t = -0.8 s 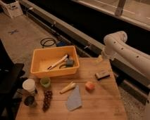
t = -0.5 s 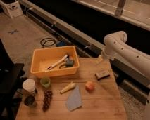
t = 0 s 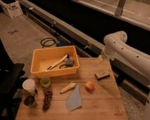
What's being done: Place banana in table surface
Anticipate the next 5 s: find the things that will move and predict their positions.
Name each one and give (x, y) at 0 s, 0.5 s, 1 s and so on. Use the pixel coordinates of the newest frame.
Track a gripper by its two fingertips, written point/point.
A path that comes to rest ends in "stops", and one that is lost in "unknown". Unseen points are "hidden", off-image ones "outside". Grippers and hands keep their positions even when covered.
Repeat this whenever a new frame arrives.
robot's right gripper: (98, 64)/(112, 60) (98, 64)/(112, 60) (98, 64)/(112, 60) (98, 64)/(112, 60) (96, 66)/(109, 60) (83, 69)/(94, 60) (75, 73)/(85, 62) (73, 75)/(82, 63) (70, 81)/(77, 68) (63, 88)/(69, 75) (62, 89)/(68, 76)

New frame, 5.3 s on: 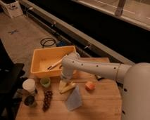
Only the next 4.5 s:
yellow banana: (68, 88) (68, 87) (67, 87) (67, 88) (66, 88) (66, 87) (68, 87) (72, 86) (76, 85) (80, 85)
robot's right gripper: (61, 91)/(67, 78) (63, 93)/(69, 81) (67, 95)/(74, 84) (69, 93)/(73, 86) (71, 90)/(71, 89) (70, 89)/(71, 89) (69, 86)/(70, 85) (72, 84)/(73, 83) (79, 89)/(80, 88) (80, 90)/(88, 86)

